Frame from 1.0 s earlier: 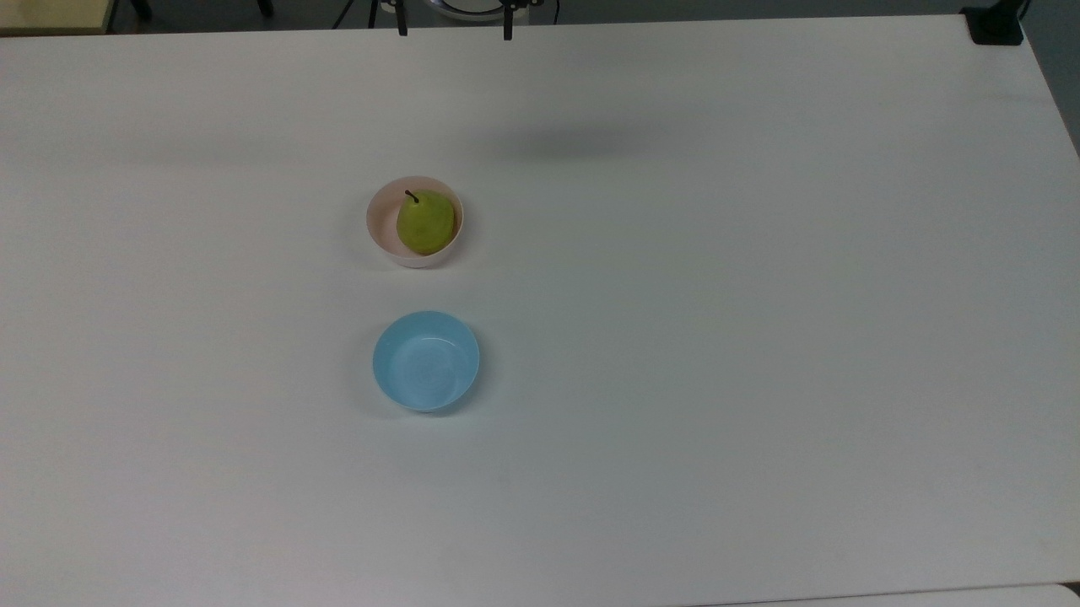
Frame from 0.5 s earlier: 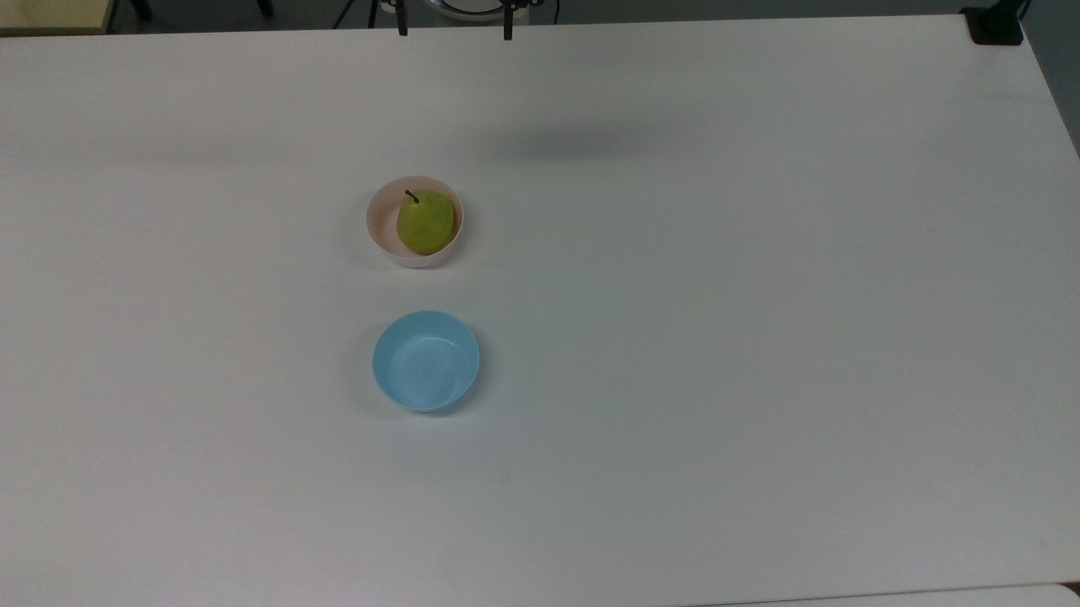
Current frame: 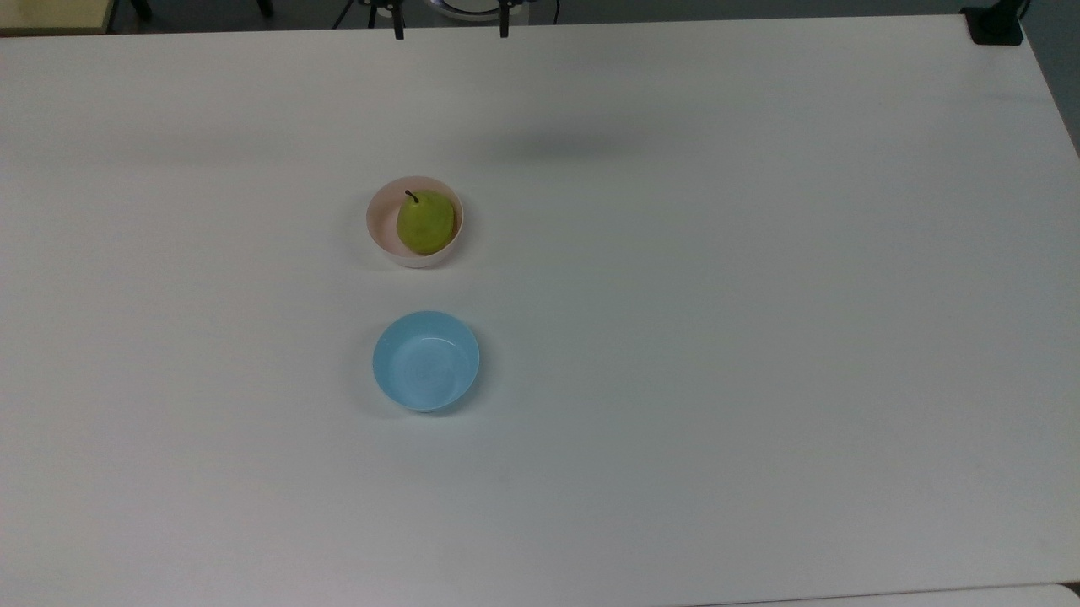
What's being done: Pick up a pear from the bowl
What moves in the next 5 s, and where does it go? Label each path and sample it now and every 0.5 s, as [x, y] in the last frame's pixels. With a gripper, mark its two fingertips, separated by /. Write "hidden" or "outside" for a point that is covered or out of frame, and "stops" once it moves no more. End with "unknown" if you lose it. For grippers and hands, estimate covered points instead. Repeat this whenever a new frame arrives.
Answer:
green pear: [425, 223] [425, 223] [425, 223] [425, 223] [424, 223] [425, 223] [423, 223] [408, 201] [336, 181] [245, 201] [224, 227]
gripper: [395, 13]/[487, 0] [351, 48]/[438, 26] [365, 122]/[442, 101] [376, 195]/[443, 176] [382, 206]/[445, 188] [399, 210]/[456, 192] [406, 213]/[452, 199] [395, 189]/[443, 175] [321, 177]/[373, 166] [225, 216]/[276, 209] [204, 236]/[263, 229]

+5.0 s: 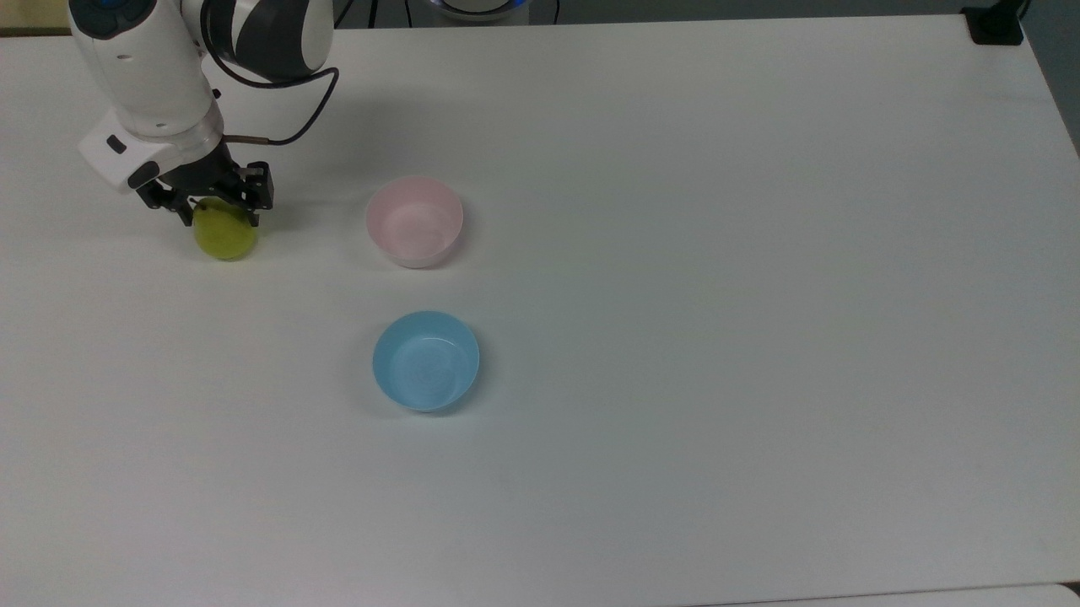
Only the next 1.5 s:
gripper: [206, 236]/[262, 230] [204, 220]/[282, 213] [360, 166]/[445, 161] [413, 61]/[503, 57]

